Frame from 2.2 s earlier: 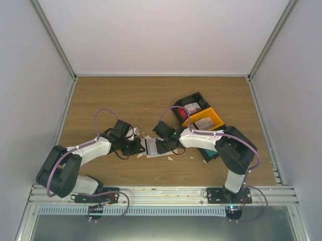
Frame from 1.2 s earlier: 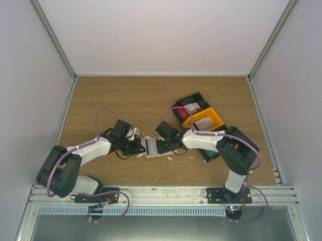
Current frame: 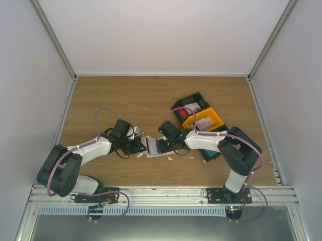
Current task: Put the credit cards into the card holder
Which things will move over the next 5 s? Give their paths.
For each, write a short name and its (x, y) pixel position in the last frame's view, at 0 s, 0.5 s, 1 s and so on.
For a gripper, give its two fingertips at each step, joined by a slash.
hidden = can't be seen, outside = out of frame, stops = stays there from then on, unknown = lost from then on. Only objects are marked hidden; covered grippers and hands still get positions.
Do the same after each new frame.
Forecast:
beige card holder with blue sleeves: (162, 147) (162, 147) (162, 147) (163, 146) (163, 146) (164, 145) (166, 144) (166, 145) (162, 146) (155, 147) (154, 148)
white card with black stripe: (144, 146) (146, 145) (148, 146) (149, 146) (150, 147) (150, 147) (150, 147) (150, 144) (149, 142) (148, 143) (149, 145)
robot's left gripper: (145, 149)/(146, 149) (147, 148)/(148, 148) (149, 150)/(149, 149) (150, 150)/(150, 150) (151, 151)/(152, 151) (151, 151)/(152, 151) (151, 151)/(152, 151) (151, 148)/(152, 148) (150, 144)/(151, 144) (149, 147)/(149, 147) (150, 148)/(151, 148)
robot's right gripper: (161, 147)/(162, 147) (161, 147)/(162, 147) (161, 148)/(165, 147) (160, 147)/(167, 145) (153, 148)/(164, 143) (158, 148)/(168, 144) (166, 143)/(176, 141) (172, 142)/(183, 140) (172, 143)/(181, 142) (166, 149)/(174, 149) (164, 149)/(174, 147)

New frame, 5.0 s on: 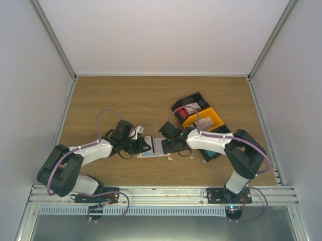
white card with black stripe: (149, 145) (151, 146) (152, 146) (152, 146) (153, 147) (154, 149) stops
robot's left gripper: (150, 148)/(151, 148) (152, 150)/(152, 149) (152, 149)/(153, 149) (151, 149)/(151, 149) (153, 151)/(153, 150) (154, 153)/(155, 153) (155, 152)/(155, 152) (154, 151)/(155, 151) (155, 150)/(156, 150) stops

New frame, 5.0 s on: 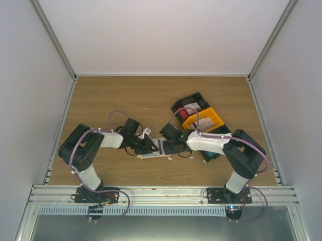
beige card holder with blue sleeves: (154, 148) (152, 149) (146, 151) (143, 152) (143, 152) (143, 152) (143, 152) (144, 151) (145, 150) stops
white card with black stripe: (156, 147) (154, 148) (148, 150) (145, 151) (146, 152) (147, 152) (149, 151) (152, 150) (152, 149) (153, 147) (153, 147)
robot's left gripper: (155, 151)/(158, 150) (151, 152)/(159, 149) (145, 154)/(156, 151) (136, 154)/(150, 153) (137, 153)/(146, 152) (141, 153)/(145, 152) (143, 153)/(148, 153) (146, 153)/(151, 153) (146, 149)/(150, 149) (147, 146)/(152, 145) (148, 146)/(154, 145)
robot's right gripper: (166, 150)/(172, 149) (164, 149)/(171, 148) (162, 149)/(169, 148) (162, 151)/(168, 150) (159, 150)/(168, 149) (157, 156)/(162, 155) (155, 155)/(160, 154) (156, 154)/(161, 153) (159, 151)/(165, 150) (161, 145)/(166, 145) (158, 144)/(163, 144)

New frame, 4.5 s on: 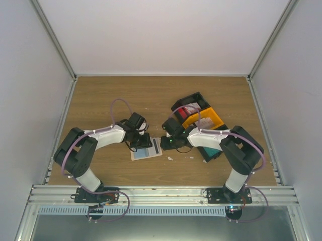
teal credit card: (212, 148) (212, 148) (212, 148) (212, 148) (211, 146) (210, 145) (206, 143) stops
black and yellow card bins: (203, 126) (203, 126) (203, 126) (203, 126) (202, 125) (201, 123) (198, 121) stops
robot's left gripper: (147, 146)/(152, 146) (148, 146)/(154, 145) (145, 136)/(155, 135) (129, 121)/(146, 120) (130, 123)/(147, 122) (130, 125)/(145, 123) (133, 131)/(147, 128) (145, 136)/(155, 134) (167, 143)/(172, 142) (182, 144)/(188, 144) (188, 145)/(191, 145)
robot's right gripper: (161, 145)/(166, 145) (158, 144)/(163, 144) (163, 135)/(170, 134) (196, 130)/(207, 131) (212, 138)/(219, 140) (206, 136)/(212, 138) (201, 137)/(208, 138) (200, 139)/(206, 140) (199, 139)/(203, 139) (199, 139)/(204, 140) (198, 139)/(201, 139)

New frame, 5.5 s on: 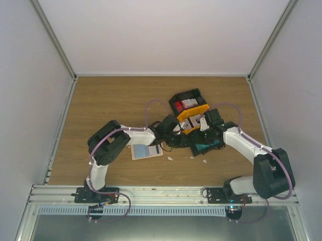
teal credit card: (204, 143) (204, 143) (203, 143) (200, 136) (184, 125) (179, 127) (178, 131) (178, 130) (168, 136) (157, 143) (150, 147)
robot's left gripper: (189, 146)/(192, 145) (187, 146)/(190, 146) (183, 145)/(187, 145) (182, 138)/(187, 138) (172, 126)/(180, 126) (176, 129)/(177, 129) (174, 133)/(175, 133) (150, 131)/(159, 127) (133, 139)/(140, 137) (131, 149)/(135, 148) (131, 152)/(134, 151)
robot's right gripper: (191, 140)/(195, 140) (190, 142)/(194, 142) (192, 142)/(193, 142) (199, 135)/(199, 135) (185, 123)/(185, 123) (180, 126)/(180, 126) (180, 130)/(180, 130) (181, 128)/(181, 128) (164, 138)/(164, 138) (155, 144)/(156, 144) (151, 144)/(152, 145)

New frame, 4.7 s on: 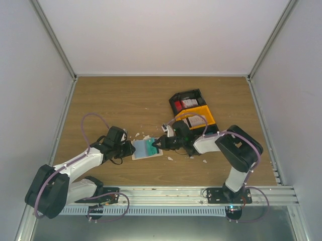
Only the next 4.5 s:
teal credit card: (151, 147) (149, 147) (149, 148) (151, 148) (149, 148) (146, 148) stops
robot's right gripper: (153, 145)/(153, 145) (151, 145)/(151, 145) (150, 146)/(150, 146) (154, 148)/(154, 148) (152, 147)/(152, 147) (148, 147)/(149, 147) (147, 147)/(147, 147) (147, 144)/(152, 146) (147, 143)/(153, 143) (145, 145)/(151, 144)

